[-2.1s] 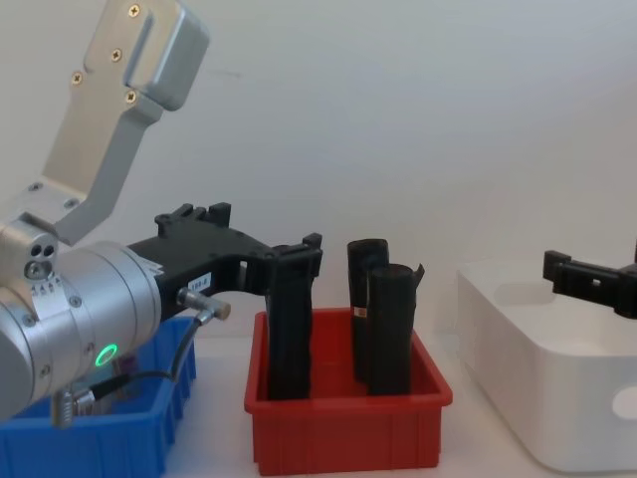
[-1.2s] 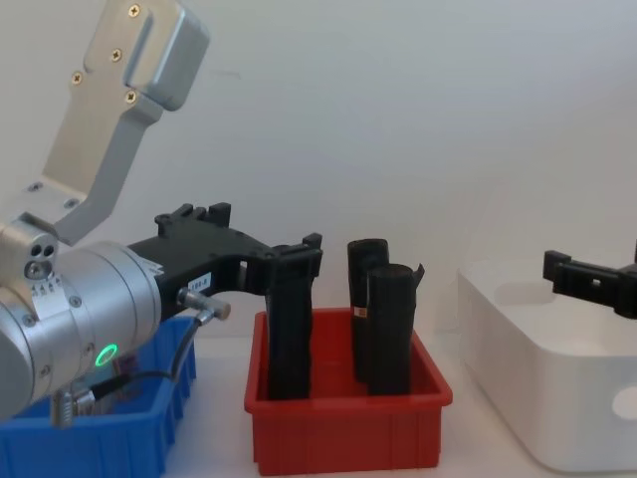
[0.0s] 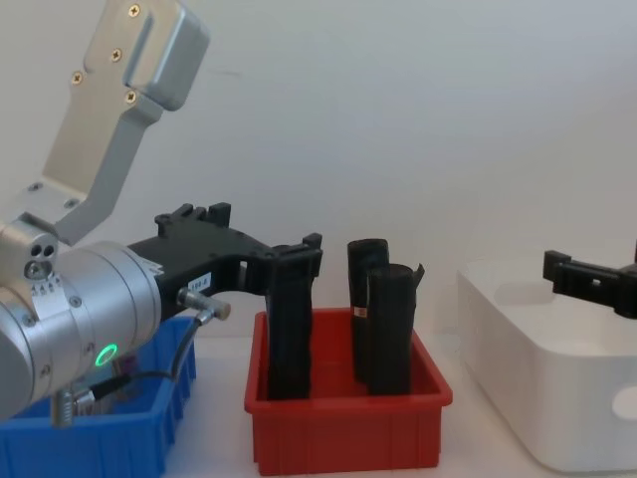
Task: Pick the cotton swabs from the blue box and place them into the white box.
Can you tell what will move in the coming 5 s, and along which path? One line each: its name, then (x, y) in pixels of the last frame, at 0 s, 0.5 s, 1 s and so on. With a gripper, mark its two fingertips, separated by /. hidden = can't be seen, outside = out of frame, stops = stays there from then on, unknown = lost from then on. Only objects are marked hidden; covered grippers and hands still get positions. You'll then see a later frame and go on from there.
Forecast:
clear swab jar with light blue lid: (86, 397) (86, 397) (86, 397) (86, 397) (86, 397) (86, 397) (86, 397) (86, 397) (88, 396) (99, 358) (122, 298)
left gripper: (314, 251)/(221, 218) (274, 252)/(184, 226) (234, 254)/(146, 234) (194, 259)/(109, 246) (159, 282)/(75, 273) (136, 313)/(53, 304) (123, 344)/(40, 336) (118, 362)/(47, 355) (114, 368)/(61, 361) (124, 329)/(78, 322) (147, 263)/(103, 257)

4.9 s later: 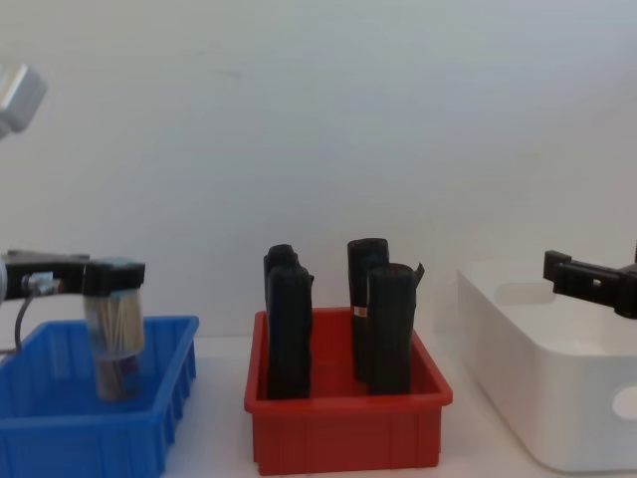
clear swab jar with light blue lid: (113, 309) (157, 253) (218, 231) (274, 224) (303, 230) (311, 232) stops
left gripper: (138, 275)/(94, 269) (183, 217)/(142, 211) (244, 191)/(211, 186) (302, 181)/(275, 176) (331, 184)/(306, 179) (339, 186)/(315, 181) (344, 186)/(320, 181) stops
right gripper: (551, 266)/(635, 253) (551, 266)/(635, 253) (551, 266)/(635, 253) (551, 266)/(635, 253) (544, 265)/(630, 251) (509, 261)/(592, 242) (449, 258)/(524, 233) (380, 262)/(447, 231) (337, 274)/(398, 240) (305, 274)/(362, 241) (279, 261)/(343, 236)

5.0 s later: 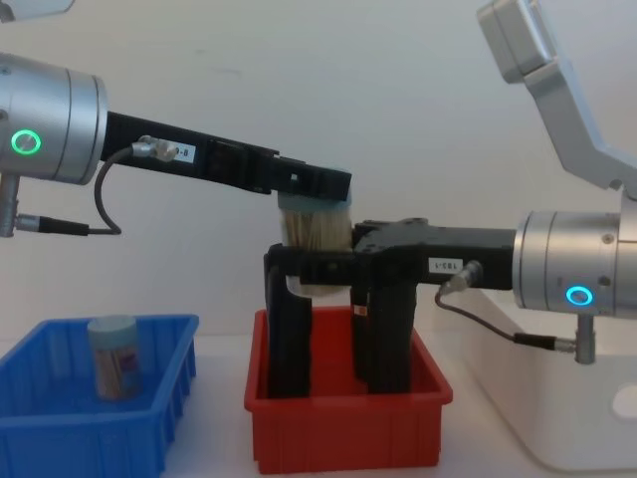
clear swab jar with light blue lid: (316, 232) (320, 231) (353, 227) (386, 222) (461, 213) (548, 213) (590, 245) (588, 289) (584, 390) stops
left gripper: (344, 186)/(320, 181) (346, 186)/(317, 180) (349, 187)/(308, 179) (352, 188)/(299, 178) (352, 188)/(298, 177) (352, 188)/(298, 177) (352, 188)/(298, 177) (352, 188)/(298, 177) (352, 188)/(298, 177) (352, 188)/(298, 177) (351, 195)/(289, 179)
right gripper: (279, 261)/(343, 236) (287, 259)/(330, 241) (319, 254)/(363, 236) (352, 249)/(395, 232) (427, 237)/(472, 223) (513, 235)/(559, 224) (554, 264)/(601, 256) (553, 282)/(611, 276) (547, 279)/(621, 274) (546, 257)/(620, 250) (546, 255)/(621, 247)

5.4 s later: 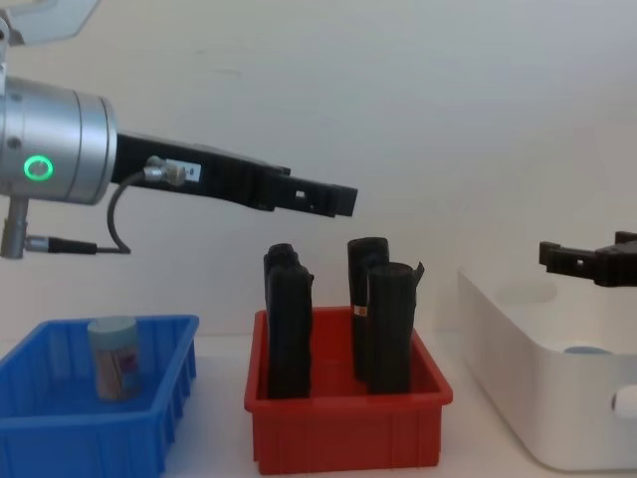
left gripper: (349, 201)/(283, 181) (341, 226)/(267, 197) (331, 241)/(249, 208) (320, 249)/(231, 216) (315, 251)/(222, 218) stops
right gripper: (546, 254)/(622, 244) (547, 264)/(630, 251) (549, 267)/(635, 253) (551, 267)/(635, 253) (551, 267)/(635, 253) (549, 268)/(635, 253) (529, 275)/(615, 257) (477, 287)/(554, 264) (426, 294)/(493, 268) (397, 298)/(454, 270) (368, 302)/(416, 271)

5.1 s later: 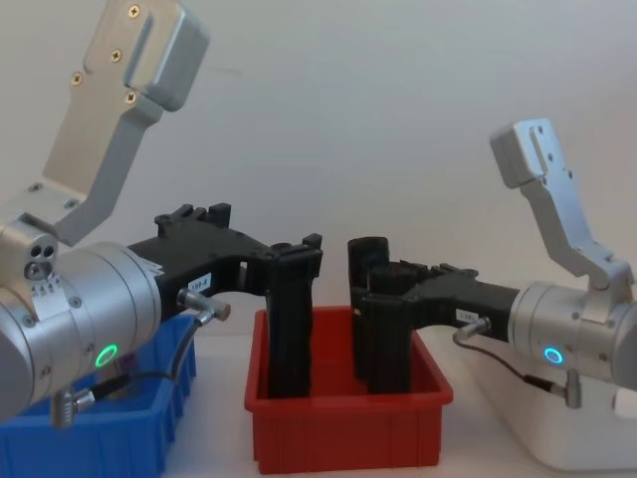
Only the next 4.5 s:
black roll of bags: (390, 330) (391, 328) (395, 300) (420, 230) (489, 206) (542, 219) (552, 248) (548, 336) stops
right gripper: (362, 303)/(408, 272) (365, 297)/(403, 278) (375, 257)/(414, 236) (400, 174)/(443, 159) (467, 149)/(513, 135) (520, 162)/(565, 150) (527, 169)/(578, 158) (510, 174)/(581, 159) (507, 175)/(580, 160) (505, 176)/(579, 160)

